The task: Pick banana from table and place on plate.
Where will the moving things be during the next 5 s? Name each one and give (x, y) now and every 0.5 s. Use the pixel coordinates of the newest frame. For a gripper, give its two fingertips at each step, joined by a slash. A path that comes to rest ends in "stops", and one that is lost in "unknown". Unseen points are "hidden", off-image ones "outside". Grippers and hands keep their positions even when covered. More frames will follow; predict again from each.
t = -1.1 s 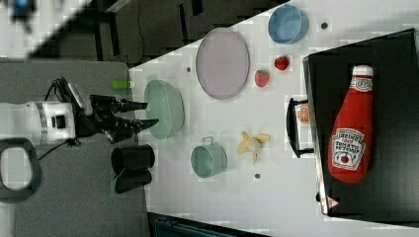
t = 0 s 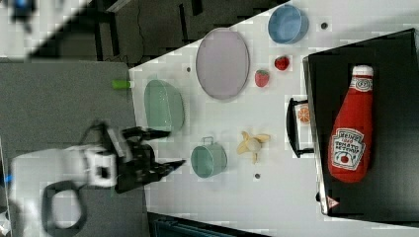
peeled toy banana: (253, 145) (254, 146) (255, 147) (254, 148) (240, 145) (215, 125) (190, 105) (171, 87) (201, 87) (215, 80) (214, 72)
black robot gripper: (171, 133)/(186, 160) (200, 136)/(213, 160) (229, 140)/(240, 160) (254, 143)/(263, 158) (246, 143)/(249, 146) (222, 122)/(224, 125) (197, 101)/(200, 104) (179, 83)/(182, 85) (209, 83)/(212, 86) (213, 71)/(221, 78) (193, 70)/(207, 85)

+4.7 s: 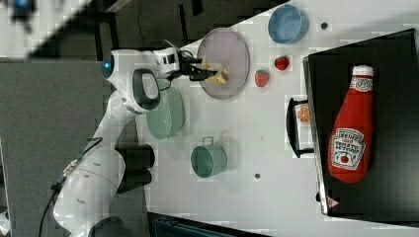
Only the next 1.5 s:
peeled toy banana: (215, 74) (214, 70) (213, 66) (212, 65)
black robot gripper: (205, 60)/(217, 72) (184, 78)/(198, 95) (163, 97)/(179, 118) (143, 131)/(158, 160)

